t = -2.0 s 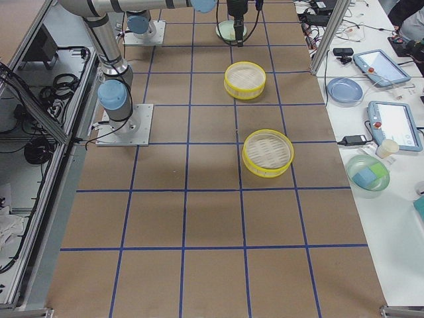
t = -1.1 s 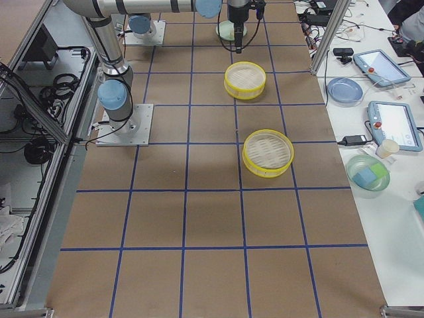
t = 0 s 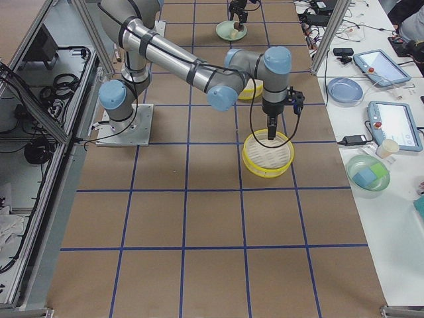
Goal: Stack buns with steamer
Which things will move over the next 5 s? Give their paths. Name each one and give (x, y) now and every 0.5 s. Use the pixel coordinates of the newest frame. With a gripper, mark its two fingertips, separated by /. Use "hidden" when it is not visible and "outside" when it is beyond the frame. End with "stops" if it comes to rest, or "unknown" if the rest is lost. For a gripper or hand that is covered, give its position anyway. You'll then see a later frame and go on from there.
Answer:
yellow steamer basket: (268, 153) (268, 153) (268, 153) (268, 153) (267, 153) (265, 153) (264, 147) (264, 139) (265, 122) (268, 94) (265, 77)
white bun: (233, 34) (234, 34) (234, 33) (241, 29) (250, 31) (250, 51) (248, 61) (244, 66) (242, 69) hidden hidden
robot's left gripper: (231, 21)/(239, 28) (232, 26)/(239, 33) (232, 32)/(236, 35) (242, 25)/(243, 26) (252, 28)/(253, 28) (253, 47)/(254, 48) (245, 64)/(246, 65) (242, 62)/(248, 65) (247, 46)/(256, 50) (253, 14)/(258, 20) (249, 6)/(250, 13)
robot's right gripper: (271, 122)/(271, 140) (274, 153)/(277, 171) (271, 161)/(275, 177) (269, 164)/(274, 178) (269, 167)/(272, 177) (270, 172)/(271, 174) (271, 171)/(271, 173) (269, 163)/(269, 165) (269, 142)/(269, 144) (270, 109)/(270, 111) (260, 80)/(260, 81)

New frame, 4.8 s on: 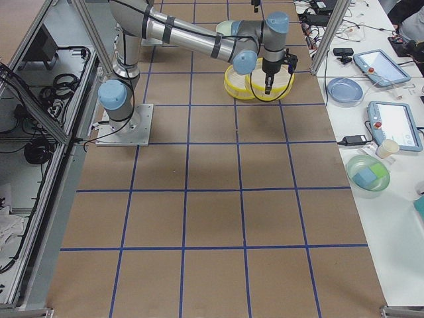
yellow steamer basket: (270, 79) (259, 73) (253, 71) (252, 71) (250, 70) (248, 71) stops
robot's left gripper: (252, 6)/(255, 13) (247, 9)/(246, 17) (243, 18)/(241, 26) (241, 21)/(239, 28) (239, 24)/(238, 27) (241, 23)/(241, 24) (244, 19)/(244, 20) (245, 19)/(245, 19) (248, 16)/(248, 17) (256, 23)/(256, 24) (256, 36)/(257, 37)
robot's right gripper: (267, 91)/(267, 92) (253, 80)/(252, 81) (248, 81)/(248, 82) (246, 82)/(246, 83) (245, 81)/(245, 82) (243, 80)/(243, 81) (241, 81)/(240, 82) (242, 79)/(240, 84) (250, 63)/(246, 75) (238, 42)/(236, 54) (235, 35)/(234, 48)

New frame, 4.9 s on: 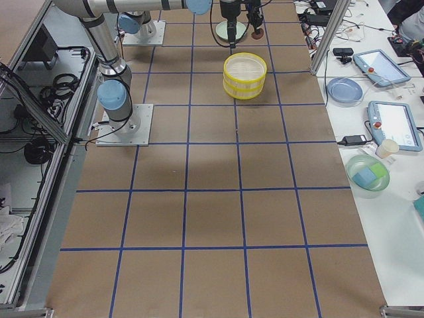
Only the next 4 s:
brown bun: (257, 34) (249, 46) (245, 56) (245, 64) (244, 71) stops
robot's left gripper: (257, 34)/(258, 34) (249, 47)/(250, 48) (242, 51)/(247, 52) (242, 44)/(252, 46) (252, 17)/(258, 21) outside/(247, 2) outside outside outside

